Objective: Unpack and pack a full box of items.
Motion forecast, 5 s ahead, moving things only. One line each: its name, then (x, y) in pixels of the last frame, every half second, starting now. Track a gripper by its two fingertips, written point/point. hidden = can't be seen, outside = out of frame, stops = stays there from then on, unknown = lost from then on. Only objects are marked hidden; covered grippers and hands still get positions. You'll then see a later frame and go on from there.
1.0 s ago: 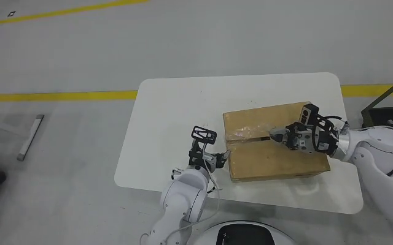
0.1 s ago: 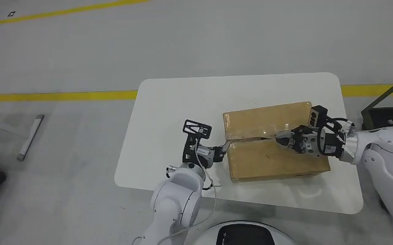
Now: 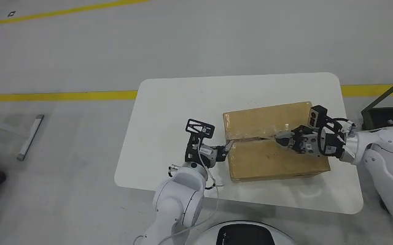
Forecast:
robot's left gripper: (194, 130)/(235, 143) (218, 130)/(232, 135) (229, 131)/(238, 135) (232, 128)/(238, 131) (234, 130)/(239, 132) (234, 132)/(239, 134) (233, 132)/(239, 135) (227, 130)/(248, 140) (218, 129)/(256, 148) (197, 137)/(236, 152) (169, 138)/(209, 145)
robot's right gripper: (274, 135)/(274, 136) (277, 135)/(277, 135) (278, 137)/(278, 137) (277, 140)/(277, 140) (279, 140)/(279, 141) (280, 137)/(280, 142) (311, 108)/(304, 147) (343, 101)/(330, 140) (331, 106)/(324, 124) (307, 121)/(307, 121) (295, 121)/(295, 121)

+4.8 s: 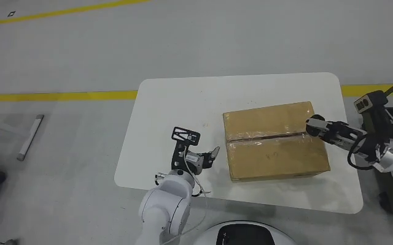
brown cardboard box: (274, 142) (274, 142) (274, 142) (274, 142) (274, 142) (274, 142) (274, 142) (274, 142) (265, 143) (253, 144) (251, 145)
robot's left gripper: (181, 138)/(221, 150) (169, 138)/(210, 145) (173, 138)/(213, 147) (173, 138)/(213, 146) (169, 138)/(209, 146) (172, 138)/(212, 147) (174, 138)/(215, 148) (174, 138)/(215, 148) (174, 138)/(215, 148) (170, 130)/(215, 143) (165, 132)/(211, 144)
robot's right gripper: (306, 121)/(306, 121) (268, 138)/(268, 138) (267, 132)/(267, 132) (266, 127)/(266, 127) (247, 135)/(247, 135) (290, 123)/(290, 122) (291, 126)/(292, 126) (309, 119)/(309, 119) (315, 135)/(315, 135) (318, 124)/(318, 124) (330, 136)/(350, 130)

